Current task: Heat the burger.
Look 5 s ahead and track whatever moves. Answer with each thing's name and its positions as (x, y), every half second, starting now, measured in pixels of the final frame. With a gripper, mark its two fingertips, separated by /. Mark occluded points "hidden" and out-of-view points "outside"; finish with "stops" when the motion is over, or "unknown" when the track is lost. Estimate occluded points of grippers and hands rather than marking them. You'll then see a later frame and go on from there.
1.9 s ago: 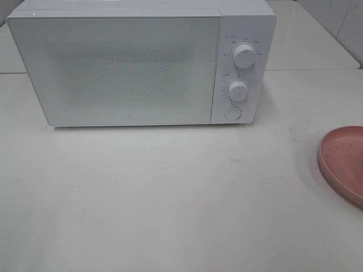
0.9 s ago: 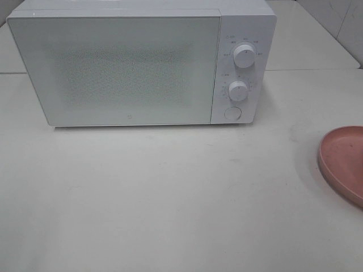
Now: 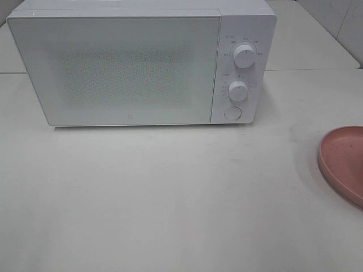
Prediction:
black robot gripper: outside outside outside outside (324, 69)/(328, 69) (285, 98)/(289, 98) (266, 121)/(270, 121) (263, 128)/(267, 129) (269, 126)/(272, 130) (272, 129)/(272, 133) (263, 129)/(263, 133)

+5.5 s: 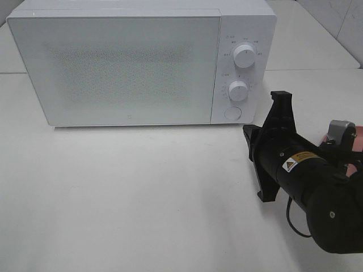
white microwave door: (122, 71) (122, 71) (122, 71) (122, 71) (122, 71) (122, 71) (121, 72) (119, 80) (88, 115) (75, 125) (69, 129)
black robot gripper: (254, 129)/(254, 133) (242, 115)/(242, 118) (237, 114)/(237, 118) (234, 114)/(234, 117) (231, 113)/(231, 116) (230, 112)/(230, 115) (230, 112)/(230, 115) (230, 111)/(230, 114) (230, 111)/(230, 114) (231, 111)/(231, 114) (230, 114)/(231, 117)

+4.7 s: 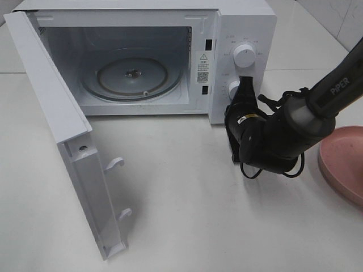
black robot gripper: (231, 110)/(231, 114) (230, 116)/(231, 120) (227, 125)/(228, 128) (219, 150)/(222, 152) (238, 185)/(241, 186) (271, 202)/(275, 203) (282, 183)/(286, 182) (324, 163)/(344, 156) (343, 155)/(362, 147) (341, 154)/(362, 146) (332, 154)/(362, 146)

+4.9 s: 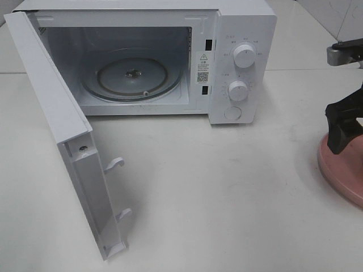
pink plate: (362, 168) (362, 168) (362, 168) (362, 168) (362, 168) (362, 169) (362, 169) (362, 169) (362, 169) (362, 165) (362, 160)
black robot gripper: (335, 154)/(362, 145) (324, 158)/(362, 150) (316, 167)/(361, 157) (312, 177)/(358, 166) (312, 182)/(353, 172) (317, 182)/(346, 174) (322, 181)/(339, 176) (325, 181)/(339, 176) (328, 181)/(340, 176) (335, 179)/(344, 173) (335, 177)/(344, 169)

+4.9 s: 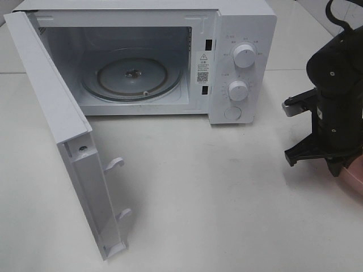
pink plate: (362, 162) (362, 156) (362, 153) (362, 150) (360, 144) (352, 138) (344, 132) (326, 130) (297, 129) (266, 131) (236, 135)
burger: hidden hidden hidden hidden hidden hidden (360, 110) (342, 108) (307, 102) (270, 100) (238, 100)
black robot gripper: (335, 176)/(344, 169) (333, 178)/(342, 169) (343, 184)/(350, 174) (357, 191)/(361, 179) (362, 189)/(362, 176) (358, 183)/(359, 169) (355, 176)/(357, 163) (341, 173)/(343, 159) (317, 173)/(319, 159) (290, 174)/(292, 160) (267, 175)/(269, 162)

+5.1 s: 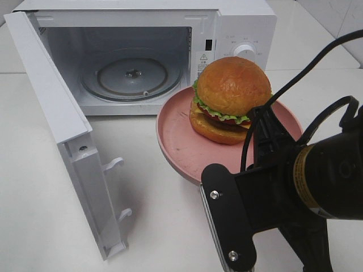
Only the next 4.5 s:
pink plate: (230, 135) (226, 143) (203, 142) (209, 146) (209, 144) (196, 139) (176, 131) (157, 121) (142, 113) (128, 105)
burger: (231, 100) (223, 108) (200, 106) (203, 112) (203, 111) (190, 106) (172, 98) (156, 90) (142, 83) (130, 78)
black robot gripper: (263, 176)/(265, 162) (260, 181)/(263, 168) (248, 172)/(251, 160) (259, 172)/(262, 160) (262, 170)/(264, 159) (248, 168)/(249, 156) (225, 157)/(227, 145) (199, 145)/(201, 134) (176, 133)/(178, 123) (156, 122)/(157, 113)

